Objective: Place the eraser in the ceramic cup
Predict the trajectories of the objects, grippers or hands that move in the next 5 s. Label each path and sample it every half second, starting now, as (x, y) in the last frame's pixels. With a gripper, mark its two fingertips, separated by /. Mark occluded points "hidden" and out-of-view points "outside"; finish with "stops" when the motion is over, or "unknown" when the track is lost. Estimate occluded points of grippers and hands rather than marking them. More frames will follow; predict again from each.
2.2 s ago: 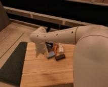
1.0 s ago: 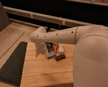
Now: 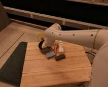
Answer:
small white bottle: (61, 47) (61, 47) (61, 47) (61, 47) (61, 47) (61, 47) (61, 47) (61, 47) (61, 47) (60, 46) (59, 45)
robot's right gripper: (42, 49)/(52, 49) (45, 46)/(55, 47) (54, 51)/(63, 53) (57, 52)/(66, 55) (57, 52)/(66, 55) (56, 54)/(64, 57) (57, 56)/(65, 59) (58, 56)/(66, 59) (59, 56)/(66, 58) (62, 57)/(63, 58) (62, 57)/(63, 57)

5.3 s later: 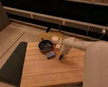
black rectangular eraser: (61, 57) (62, 49) (63, 44) (64, 41) (61, 39) (57, 37) (57, 36) (55, 35) (53, 36) (54, 36) (54, 37)
robot's right gripper: (61, 55)/(62, 55) (62, 46)/(63, 46) (63, 42)/(64, 42) (64, 39)/(64, 39) (57, 36)/(58, 36) (57, 36)/(57, 36) (56, 34)/(57, 34) (54, 34)/(54, 34) (53, 35)/(53, 35) (52, 35)/(57, 35) (49, 36)/(58, 35)

